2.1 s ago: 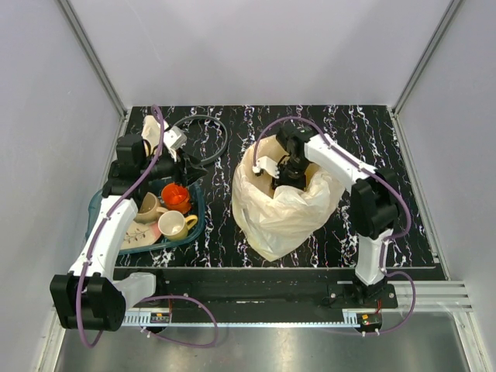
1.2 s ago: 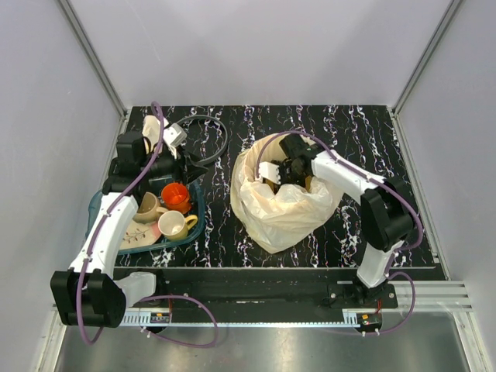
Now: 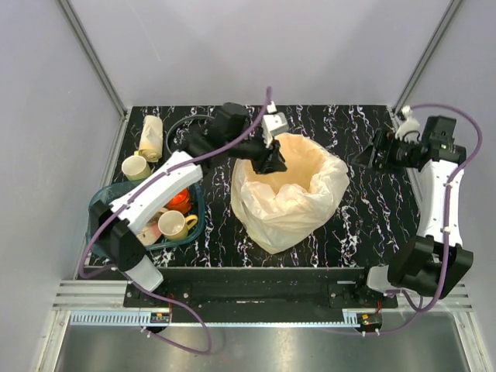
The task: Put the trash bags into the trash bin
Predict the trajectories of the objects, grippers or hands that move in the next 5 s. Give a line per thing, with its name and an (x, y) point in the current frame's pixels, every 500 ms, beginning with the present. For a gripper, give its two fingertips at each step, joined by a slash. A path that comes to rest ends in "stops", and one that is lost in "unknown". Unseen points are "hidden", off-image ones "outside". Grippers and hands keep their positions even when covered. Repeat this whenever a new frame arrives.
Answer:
bin lined with cream trash bag: (289, 192) (288, 192) (287, 192) (287, 192) (287, 192) (286, 203) stops
robot's left gripper: (285, 163)/(287, 169) (295, 198)/(297, 201) (290, 199)/(292, 200) (286, 175)/(289, 179) (283, 197)/(283, 199) (269, 210)/(269, 211) (267, 209)/(266, 211) (273, 187)/(273, 193) (243, 131)/(250, 141) (222, 178)/(229, 182) (224, 193)/(230, 194)
robot's right gripper: (353, 162)/(370, 167) (344, 178)/(354, 190) (341, 184)/(348, 196) (342, 179)/(349, 191) (328, 161)/(336, 168) (309, 169)/(317, 175) (308, 172)/(316, 177) (312, 166)/(324, 168) (336, 141)/(353, 138) (316, 157)/(332, 151) (311, 149)/(328, 138)

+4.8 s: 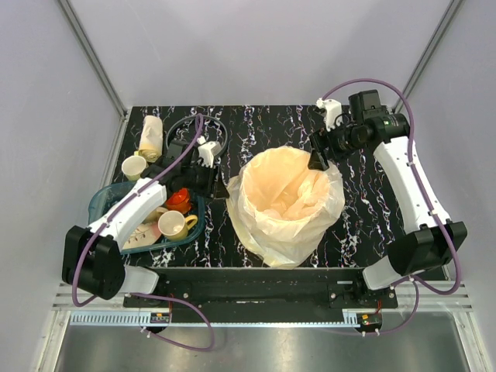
bin lined with cream trash bag: (285, 207) (285, 207) (285, 207) (277, 180) (276, 169) (282, 170) (288, 172) (291, 173) (293, 174) stops
robot's left gripper: (223, 194)/(229, 195) (225, 191)/(231, 192) (225, 188)/(232, 189) (226, 186)/(233, 186) (228, 202)/(234, 201) (220, 182)/(227, 181) (243, 204)/(248, 202) (226, 191)/(231, 190) (225, 195)/(230, 195) (215, 178)/(222, 177) (194, 135)/(208, 138)
robot's right gripper: (310, 166)/(327, 156) (261, 160)/(277, 149) (238, 188)/(253, 176) (243, 185)/(243, 185) (250, 180)/(250, 180) (261, 175)/(261, 175) (261, 174)/(261, 174) (283, 191)/(283, 191) (311, 189)/(308, 164) (255, 164)/(266, 138) (254, 167)/(260, 160)

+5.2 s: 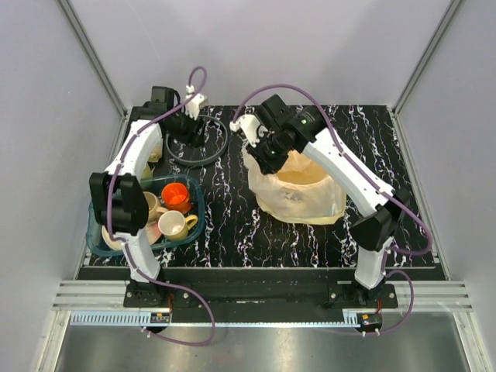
bin lined with cream trash bag: (295, 175) (294, 170) (292, 167) (291, 166) (290, 165) (285, 171) (277, 181) (272, 188) stops
grey bin rim ring: (197, 140) (197, 141) (197, 141) (196, 142) (194, 135) (194, 129) (194, 125) (193, 122) (192, 121) (189, 123) (187, 124)
robot's left gripper: (192, 137)/(204, 145) (197, 152)/(204, 161) (199, 159)/(205, 167) (202, 161)/(204, 164) (208, 159)/(208, 159) (211, 138)/(211, 138) (207, 139)/(207, 139) (207, 145)/(207, 145) (206, 147)/(206, 147) (203, 147)/(203, 147) (202, 146)/(202, 147)
robot's right gripper: (265, 172)/(265, 171) (276, 178)/(276, 178) (283, 198)/(284, 188) (277, 189)/(282, 171) (281, 185)/(281, 185) (282, 199)/(282, 199) (281, 213)/(280, 191) (272, 192)/(276, 167) (259, 202)/(266, 187) (271, 216)/(274, 201) (276, 214)/(279, 200)

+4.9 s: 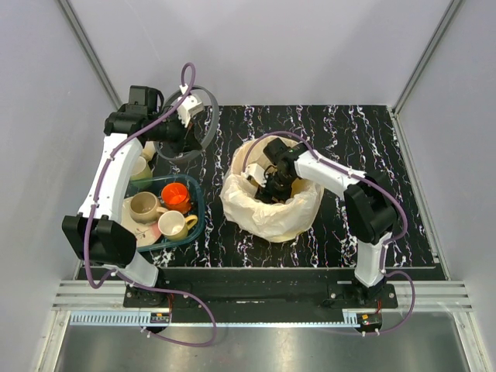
grey bin rim ring: (187, 124) (187, 125) (207, 125) (234, 126) (263, 139) (272, 140) (278, 144) (277, 163) (276, 171) stops
robot's left gripper: (202, 146)/(202, 147) (202, 147)/(202, 147) (204, 145)/(204, 145) (229, 168)/(229, 168) (242, 189)/(242, 189) (244, 184)/(244, 184) (243, 163)/(236, 190) (210, 135)/(224, 169) (217, 144)/(229, 170) (223, 145)/(234, 168) (232, 151)/(238, 162)
robot's right gripper: (274, 215)/(277, 201) (278, 209)/(283, 194) (276, 192)/(282, 173) (305, 124)/(327, 109) (321, 108)/(344, 98) (307, 124)/(320, 115) (319, 116)/(319, 116) (306, 141)/(306, 141) (303, 148)/(303, 148) (304, 146)/(304, 146) (294, 146)/(308, 135)

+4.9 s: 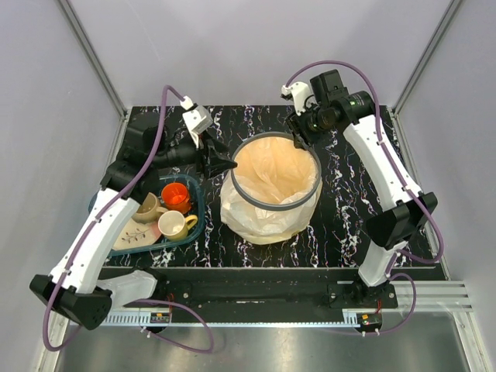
robot's left gripper: (230, 150)/(237, 162) (247, 151)/(250, 157) (251, 153)/(254, 156) (249, 151)/(251, 152) (248, 151)/(251, 153) (259, 157)/(263, 162) (245, 155)/(248, 157) (245, 155)/(250, 158) (252, 164)/(255, 168) (251, 173)/(255, 175) (252, 162)/(256, 167)
robot's right gripper: (296, 146)/(306, 138) (304, 128)/(321, 119) (297, 153)/(307, 151) (295, 151)/(303, 151) (295, 148)/(303, 148) (288, 155)/(293, 154) (291, 163)/(296, 163) (287, 161)/(295, 159) (282, 193)/(285, 192) (282, 194)/(285, 197) (283, 177)/(286, 177)

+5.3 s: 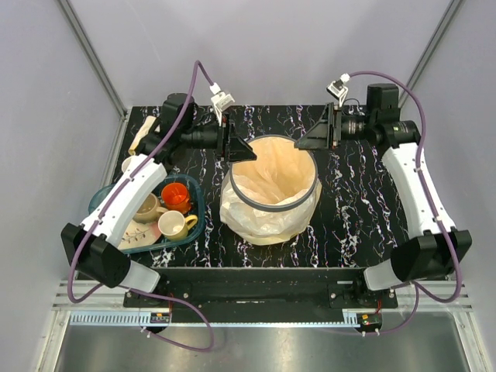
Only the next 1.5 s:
robot's left gripper: (253, 150)/(257, 156) (251, 159)/(255, 162) (242, 151)/(250, 158) (186, 145)/(206, 154)
robot's right gripper: (295, 145)/(298, 147) (292, 151)/(296, 157) (297, 146)/(304, 146) (319, 167)/(341, 159)

